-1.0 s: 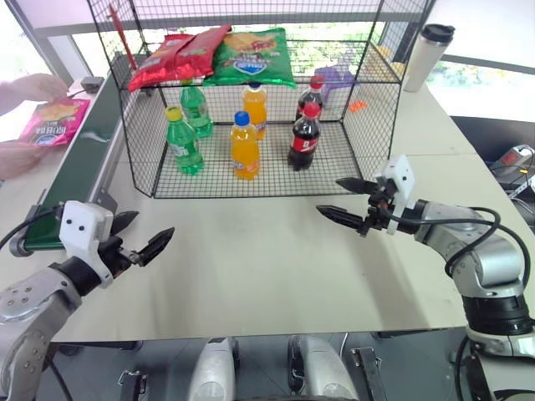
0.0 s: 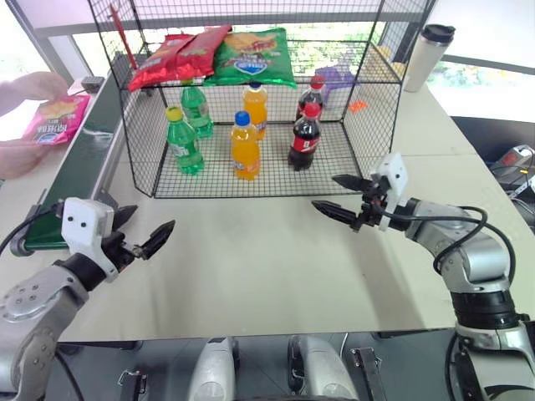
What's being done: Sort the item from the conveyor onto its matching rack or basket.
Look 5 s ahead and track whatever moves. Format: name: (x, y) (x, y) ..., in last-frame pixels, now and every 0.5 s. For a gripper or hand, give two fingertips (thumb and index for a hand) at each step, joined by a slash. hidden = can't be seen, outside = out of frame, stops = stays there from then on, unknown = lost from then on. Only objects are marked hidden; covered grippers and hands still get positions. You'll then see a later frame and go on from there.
pink chip bag: (56, 119) (55, 114) (109, 74) (105, 99) (89, 125) (69, 158) (52, 198) (46, 216) (44, 213) (45, 205) (50, 204)
left gripper: (138, 206)/(175, 221) (139, 203)/(176, 218) (137, 201)/(174, 216) (139, 206)/(176, 221) (55, 180)/(104, 216) outside outside (2, 249)/(15, 241) (19, 231)/(26, 236) (32, 230)/(36, 233) (37, 222)/(42, 230)
right gripper: (332, 178)/(312, 202) (331, 177)/(310, 201) (330, 178)/(309, 201) (329, 176)/(308, 200) (301, 138)/(283, 163) (237, 148)/(224, 187) (242, 151)/(229, 188) (247, 153)/(233, 188) (250, 154)/(235, 187) (254, 155)/(238, 188) (256, 156)/(240, 189)
hand on the left: (49, 145)/(41, 153) (38, 136)/(40, 146) (90, 89)/(87, 97) outside outside outside outside outside outside outside outside
hand on the right: (54, 99)/(66, 94) (52, 93)/(64, 89) (103, 54)/(110, 44) (48, 63)/(53, 54) outside outside outside outside outside outside outside

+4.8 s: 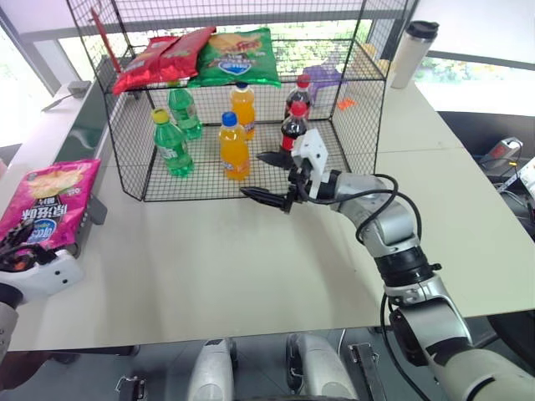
pink chip bag: (48, 206) (52, 202) (55, 199) (48, 172) (85, 120) (181, 78) (221, 93) (231, 103) (349, 45) (368, 29) (327, 42)
left gripper: (32, 222)/(38, 231) (44, 223)/(48, 229) (57, 223)/(57, 227) outside outside (123, 82)/(118, 84) (171, 102)/(164, 100) (156, 97)/(169, 123) (148, 96)/(167, 120) (162, 111)/(184, 127) (171, 122)/(194, 136)
right gripper: (256, 156)/(240, 189) (256, 156)/(239, 188) (256, 155)/(238, 188) (269, 140)/(250, 169) (278, 134)/(264, 158) (281, 130)/(270, 149) (281, 122)/(263, 139) (271, 133)/(262, 142) (367, 62)/(358, 67) (387, 34)/(385, 31) (349, 46)/(352, 39)

